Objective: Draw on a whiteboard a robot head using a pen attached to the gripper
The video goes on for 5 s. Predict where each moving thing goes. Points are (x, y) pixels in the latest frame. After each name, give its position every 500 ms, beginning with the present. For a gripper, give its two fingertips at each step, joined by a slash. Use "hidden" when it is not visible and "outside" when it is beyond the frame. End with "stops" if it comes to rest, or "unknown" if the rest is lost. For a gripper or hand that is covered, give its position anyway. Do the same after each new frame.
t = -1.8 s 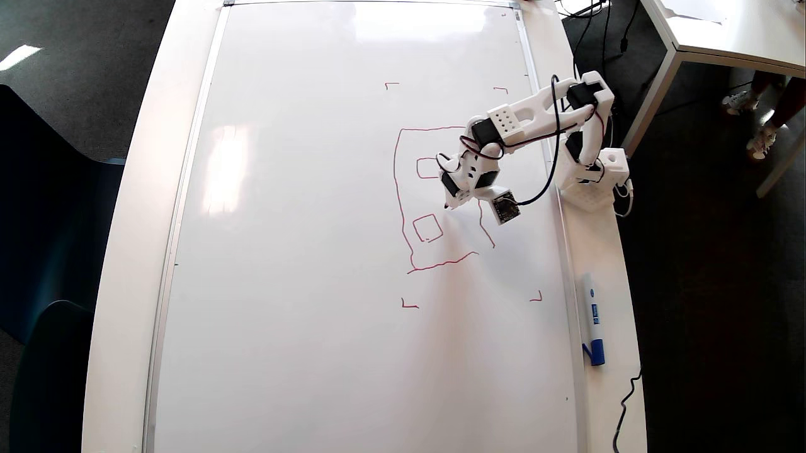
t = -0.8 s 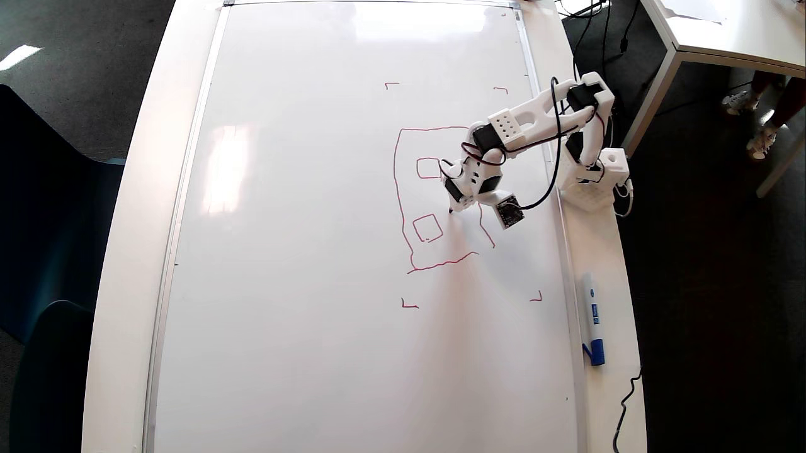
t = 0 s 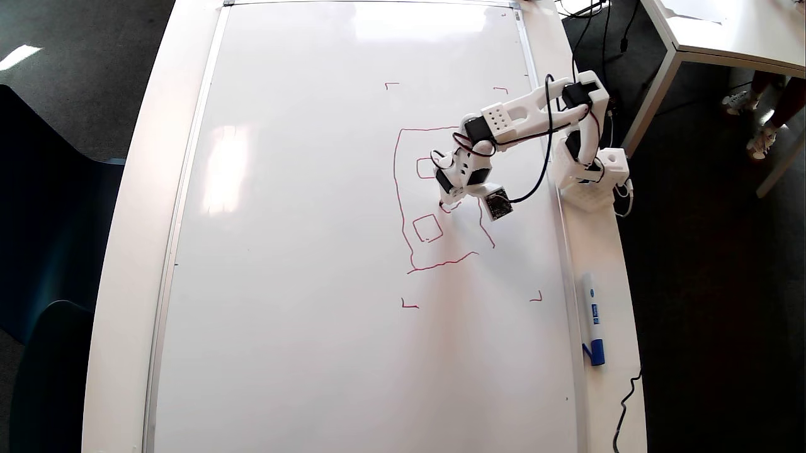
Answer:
red whiteboard marker: (455, 186) (460, 176) (476, 172) (478, 181) (468, 177) (450, 165) (429, 161) (416, 179) (417, 187) (412, 189) (402, 189)
gripper: (449, 207)/(449, 207) (458, 196)/(458, 196) (473, 193)/(473, 192) (473, 202)/(473, 202) (472, 204)/(472, 204) (461, 175)/(461, 175) (418, 181)/(417, 181) (407, 198)/(407, 198) (410, 207)/(410, 207) (405, 209)/(405, 209) (385, 209)/(385, 209)

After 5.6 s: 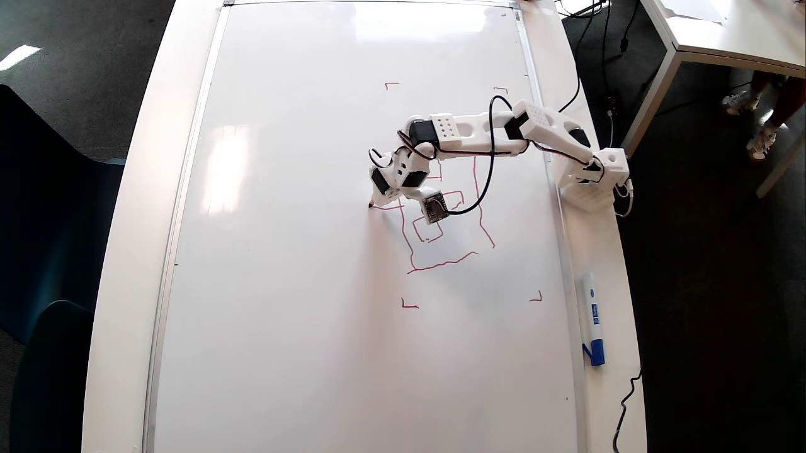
red whiteboard marker: (390, 189) (386, 185) (382, 181) (379, 177) (389, 190) (393, 186) (419, 116) (446, 45) hidden hidden (584, 42)
gripper: (382, 210)/(382, 210) (374, 222)/(374, 222) (366, 208)/(366, 208) (372, 197)/(372, 197) (382, 210)/(382, 210) (381, 207)/(381, 207) (377, 137)/(377, 137) (416, 48)/(416, 47) outside (542, 1)/(542, 1) (582, 23)/(582, 23)

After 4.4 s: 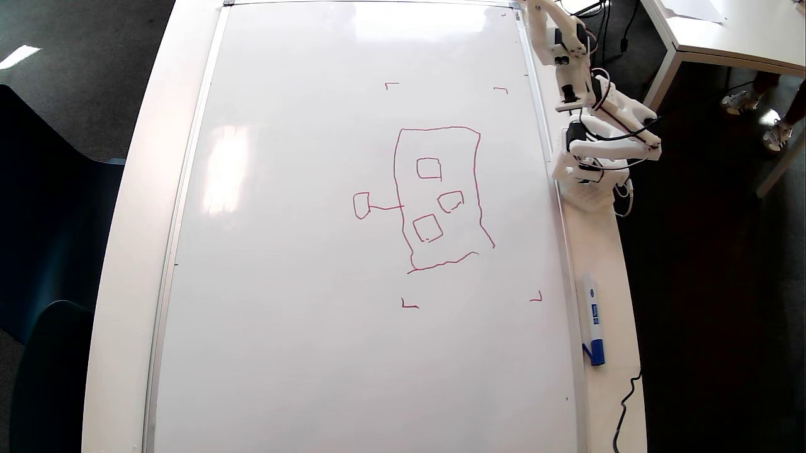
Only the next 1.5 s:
red whiteboard marker: hidden (584, 42) (599, 48) (614, 53)
gripper: outside (575, 20)/(575, 20) (636, 41)/(636, 41) (653, 49)/(653, 49)

